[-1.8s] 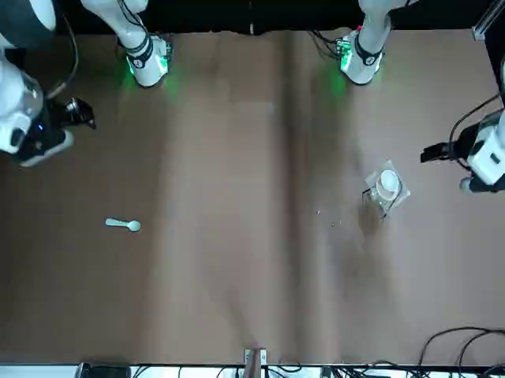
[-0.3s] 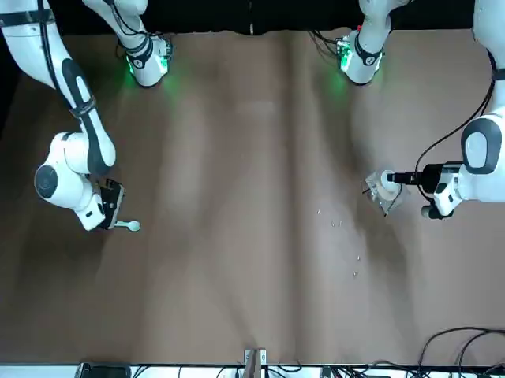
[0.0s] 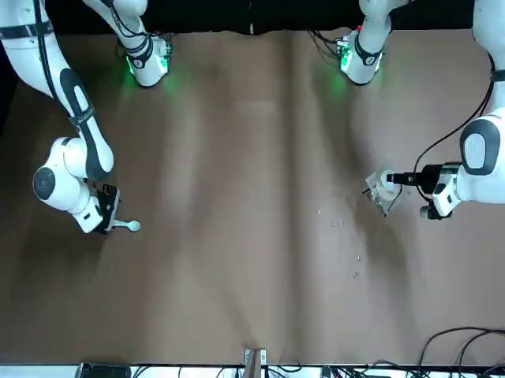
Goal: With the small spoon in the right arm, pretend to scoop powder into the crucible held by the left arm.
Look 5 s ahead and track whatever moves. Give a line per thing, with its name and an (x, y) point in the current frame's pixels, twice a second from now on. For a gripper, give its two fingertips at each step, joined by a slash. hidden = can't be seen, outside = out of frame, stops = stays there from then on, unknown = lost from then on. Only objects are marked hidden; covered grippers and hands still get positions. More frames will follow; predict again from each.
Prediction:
small pale green spoon: (123, 224) (123, 224) (123, 224) (123, 225) (125, 219) (128, 211) (132, 202) (158, 189) (192, 173) (219, 165) (232, 169)
small white crucible: (389, 180) (389, 180) (389, 180) (388, 181) (373, 186) (352, 193) (330, 200) (307, 200) (284, 199) (278, 200) (276, 201)
left gripper: (111, 228)/(113, 216) (111, 228)/(113, 217) (113, 227)/(114, 220) (113, 227)/(114, 222) (115, 221)/(116, 216) (119, 211)/(121, 206) (123, 200)/(125, 196) (150, 185)/(153, 181) (185, 167)/(189, 164) (214, 157)/(218, 154) (228, 160)/(233, 158)
right gripper: (387, 176)/(387, 181) (387, 176)/(387, 181) (387, 177)/(387, 182) (388, 177)/(388, 181) (375, 182)/(375, 186) (354, 189)/(354, 193) (333, 196)/(333, 200) (310, 196)/(311, 200) (287, 193)/(288, 197) (281, 195)/(282, 199) (280, 195)/(280, 199)

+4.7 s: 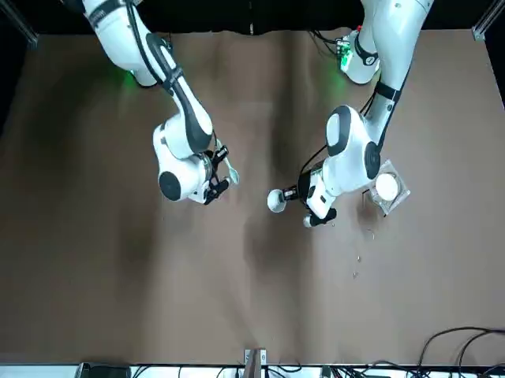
small pale green spoon: (227, 162) (235, 173) (242, 184) (240, 197) (238, 192) (248, 175) (255, 164) (255, 165) (220, 178) (170, 194) (139, 208)
small white crucible: (277, 201) (276, 200) (275, 200) (274, 199) (270, 196) (259, 192) (257, 192) (256, 191) (276, 194) (305, 197) (339, 193)
left gripper: (223, 154)/(227, 151) (231, 164)/(235, 161) (239, 173)/(244, 170) (236, 185)/(241, 182) (234, 179)/(239, 176) (245, 162)/(250, 160) (256, 153)/(258, 149) (257, 156)/(258, 152) (220, 171)/(221, 166) (165, 188)/(168, 185) (132, 204)/(135, 200)
right gripper: (280, 195)/(281, 199) (279, 195)/(280, 199) (279, 195)/(279, 199) (278, 193)/(278, 197) (273, 190)/(274, 194) (262, 187)/(263, 191) (260, 186)/(261, 190) (260, 186)/(260, 190) (279, 188)/(279, 192) (307, 192)/(308, 196) (341, 189)/(341, 193)

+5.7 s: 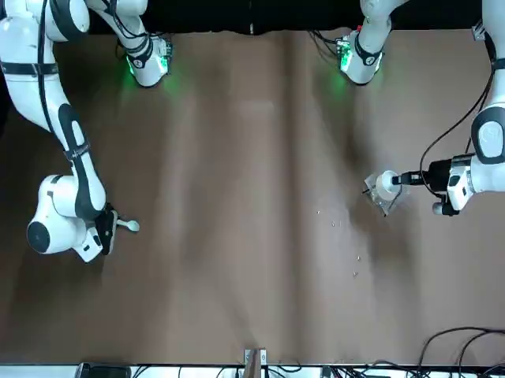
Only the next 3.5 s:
left gripper: (114, 223)/(116, 218) (115, 222)/(117, 217) (115, 223)/(118, 213) (119, 197)/(121, 186) (122, 171)/(124, 160) (123, 150)/(124, 138) (121, 137)/(122, 124) (114, 124)/(115, 111)
right gripper: (392, 179)/(392, 183) (391, 183)/(391, 187) (391, 182)/(391, 187) (402, 183)/(401, 190) (412, 184)/(411, 194) (419, 177)/(418, 190) (416, 161)/(415, 176) (410, 150)/(410, 166)

